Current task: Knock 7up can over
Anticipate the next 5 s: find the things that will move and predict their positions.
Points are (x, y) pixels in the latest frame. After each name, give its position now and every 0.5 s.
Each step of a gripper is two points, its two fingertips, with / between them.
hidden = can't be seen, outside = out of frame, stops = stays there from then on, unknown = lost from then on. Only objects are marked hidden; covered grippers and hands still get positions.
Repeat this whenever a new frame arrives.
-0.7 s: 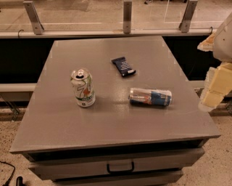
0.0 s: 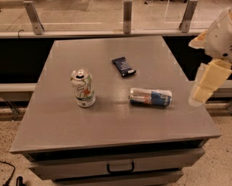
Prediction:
white and green 7up can: (83, 88) (83, 88) (83, 88) (83, 88) (83, 88) (83, 87) (83, 87) (83, 86) (84, 78) (88, 72) (91, 71)
robot gripper: (194, 103)/(196, 83) (162, 93)/(165, 76) (134, 88)/(138, 72) (111, 88)/(116, 72) (97, 94)/(102, 77) (87, 97)/(91, 81) (81, 94)/(85, 80) (76, 92)/(80, 78) (78, 85)/(82, 72) (83, 79)/(86, 66) (88, 78)/(90, 66)

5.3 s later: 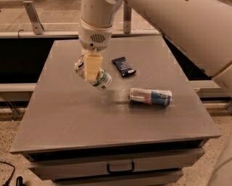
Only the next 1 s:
white and green 7up can: (93, 73) (93, 76) (94, 79)
robot gripper: (90, 80)/(92, 68) (91, 84)/(93, 70) (92, 87)/(94, 74)

